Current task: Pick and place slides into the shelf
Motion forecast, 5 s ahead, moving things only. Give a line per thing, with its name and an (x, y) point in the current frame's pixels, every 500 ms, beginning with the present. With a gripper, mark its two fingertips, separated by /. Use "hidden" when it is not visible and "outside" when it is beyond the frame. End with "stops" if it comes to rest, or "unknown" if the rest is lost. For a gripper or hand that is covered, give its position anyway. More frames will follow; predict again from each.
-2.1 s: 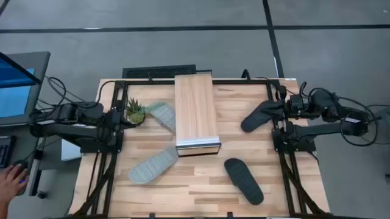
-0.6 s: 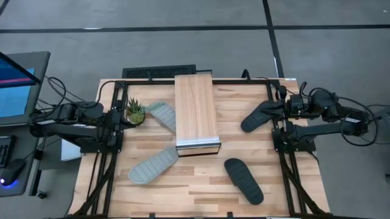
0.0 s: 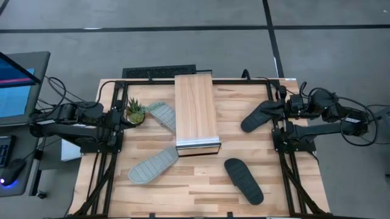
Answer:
robot's right gripper: (260, 110)/(260, 110) (260, 110)/(260, 110) (260, 110)/(260, 110) (260, 108)/(260, 108) (263, 98)/(263, 98) (242, 114)/(242, 114) (246, 118)/(246, 118) (254, 124)/(254, 124) (265, 123)/(265, 123) (272, 116)/(272, 116) (277, 107)/(277, 107)

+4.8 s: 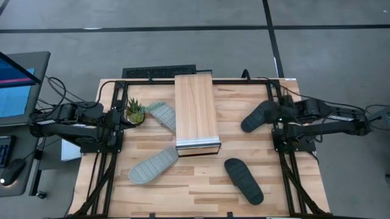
robot's right gripper: (275, 111)/(275, 111) (280, 103)/(280, 103) (285, 101)/(285, 101) (279, 104)/(279, 104) (282, 95)/(282, 95) (301, 82)/(301, 82) (294, 82)/(294, 82) (284, 96)/(284, 96) (296, 100)/(296, 100) (321, 111)/(321, 111) (269, 98)/(269, 98)

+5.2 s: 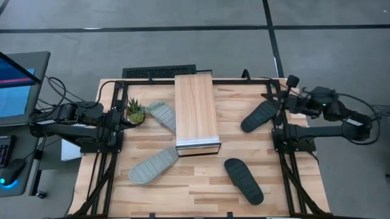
robot's right gripper: (260, 95)/(260, 95) (258, 86)/(258, 86) (260, 79)/(260, 79) (259, 86)/(259, 86) (257, 85)/(257, 85) (264, 92)/(264, 92) (273, 100)/(273, 100) (268, 108)/(268, 108) (262, 118)/(262, 118) (261, 127)/(261, 127) (260, 133)/(261, 132)

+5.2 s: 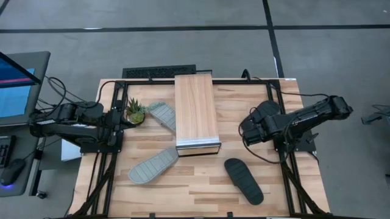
black slide sandal: (260, 116) (260, 116) (260, 116) (260, 116) (260, 116) (260, 116) (260, 115) (259, 114) (258, 114) (258, 114) (249, 113)
robot's right gripper: (259, 134)/(263, 132) (254, 130)/(260, 129) (250, 133)/(256, 134) (250, 130)/(256, 132) (252, 129)/(258, 131) (250, 128)/(256, 131) (250, 125)/(255, 128) (249, 125)/(254, 128) (249, 124)/(252, 126) (250, 126)/(250, 126) (246, 126)/(246, 126)

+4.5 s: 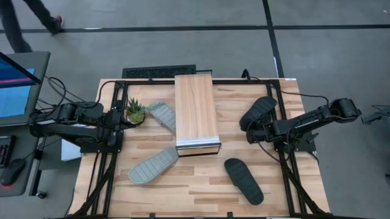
black slide sandal: (258, 114) (249, 113) (243, 113) (246, 107) (247, 93) (242, 75) (235, 64) (224, 59) (214, 61) (202, 69) (195, 74)
robot's right gripper: (250, 126)/(250, 126) (246, 126)/(246, 126) (242, 126)/(242, 126) (247, 122)/(247, 122) (252, 111)/(252, 111) (253, 91)/(253, 91) (246, 80)/(246, 80) (238, 72)/(238, 72) (234, 67)/(234, 67) (228, 73)/(228, 73) (217, 75)/(217, 75)

